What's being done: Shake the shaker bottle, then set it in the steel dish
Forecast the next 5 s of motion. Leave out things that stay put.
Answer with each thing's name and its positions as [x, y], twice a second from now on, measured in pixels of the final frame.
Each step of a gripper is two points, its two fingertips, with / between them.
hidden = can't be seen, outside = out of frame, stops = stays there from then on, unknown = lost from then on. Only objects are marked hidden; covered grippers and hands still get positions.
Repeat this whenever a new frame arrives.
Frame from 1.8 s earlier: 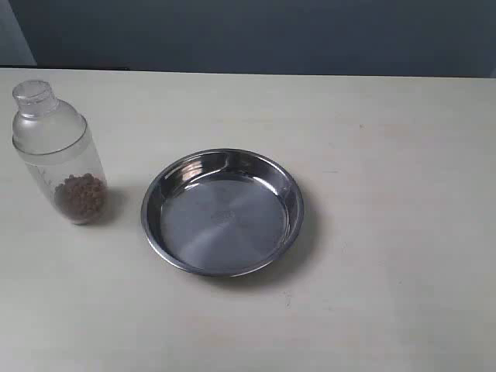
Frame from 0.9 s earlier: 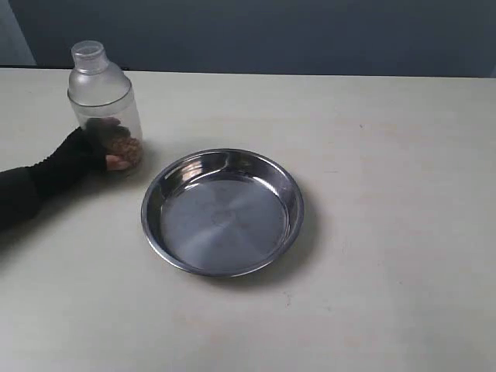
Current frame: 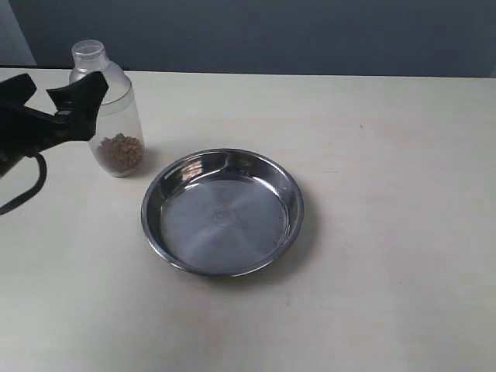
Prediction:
clear shaker bottle with brown pellets: [106, 111] [106, 111] [106, 111] [115, 112] [123, 114] [133, 87] [188, 77] [201, 94] [205, 111] [208, 128] [211, 146]
robot's left gripper: [37, 77]/[104, 76] [56, 126]/[119, 125] [80, 120]/[140, 123] [85, 115]/[143, 115] [115, 114]/[161, 113] [108, 93]/[159, 102] [182, 71]/[230, 99] [199, 95]/[242, 113] [218, 94]/[262, 115] [224, 104]/[272, 135] [202, 141]/[247, 168]

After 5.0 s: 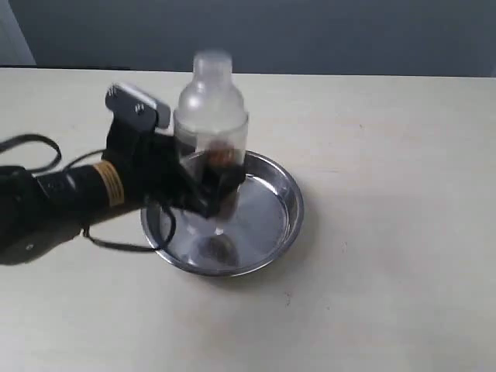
clear shaker bottle with brown pellets: [211, 146] [211, 155] [220, 139] [232, 111] [229, 108] [216, 134] [201, 155] [201, 92] [191, 72] [177, 79] [188, 116]
robot's left gripper: [202, 141]/[247, 168] [212, 90]/[259, 123] [219, 143]/[260, 168] [231, 98]/[275, 131] [222, 91]/[270, 123] [214, 141]/[258, 168] [209, 105]/[250, 127] [214, 109]/[256, 150] [200, 100]/[235, 130] [157, 97]/[199, 125] [206, 121]/[243, 146]

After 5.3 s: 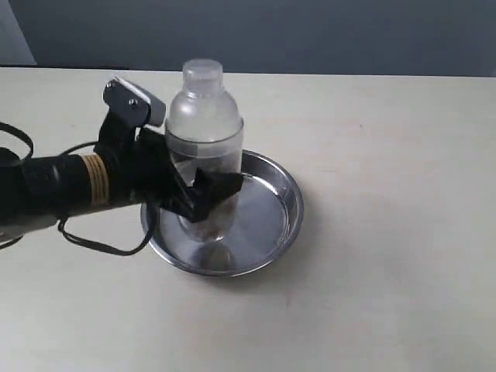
clear shaker bottle with brown pellets: [205, 152] [213, 77] [220, 112] [222, 105] [226, 59] [222, 51] [216, 53] [211, 58] [208, 79] [218, 102] [211, 98]
robot's left gripper: [203, 147]/[244, 177] [210, 119]/[252, 149] [218, 123]/[262, 156] [214, 136]/[257, 167] [223, 90]/[268, 124] [222, 62]/[271, 101] [224, 61]/[273, 106] [206, 83]/[254, 121] [215, 72]/[255, 104] [198, 100]/[240, 118] [189, 84]/[244, 106]

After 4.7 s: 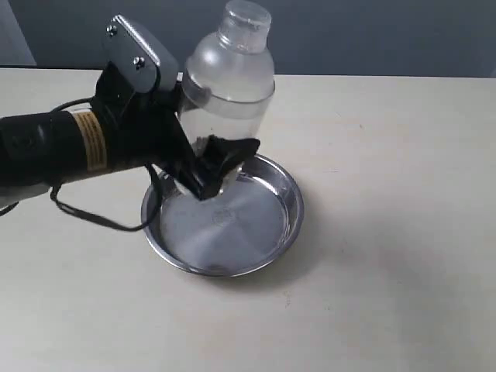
clear shaker bottle with brown pellets: [225, 102] [201, 96] [190, 101] [192, 113] [202, 128] [213, 144] [212, 114] [208, 88] [214, 78] [223, 101] [228, 121]
robot's left gripper: [213, 97]/[258, 143] [202, 96]/[254, 117] [219, 105]/[267, 135] [202, 87]/[254, 115] [196, 121]/[245, 145] [215, 118]/[264, 142] [212, 81]/[262, 112] [199, 135]/[245, 162] [209, 113]/[256, 145] [219, 114]/[264, 147] [220, 134]/[263, 162]

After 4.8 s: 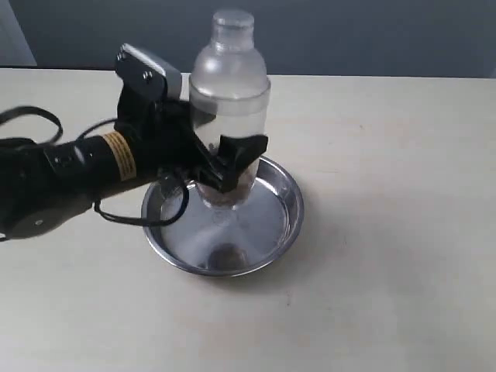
clear shaker bottle with brown pellets: [229, 111] [227, 137] [224, 152] [219, 151] [223, 155] [225, 161] [227, 167] stops
robot's left gripper: [222, 116]/[267, 145] [215, 143]/[258, 172] [213, 146]/[255, 174] [216, 151]/[258, 173] [213, 149]/[256, 171] [220, 161]/[267, 192] [203, 170]/[251, 203] [120, 147]/[181, 176] outside outside outside

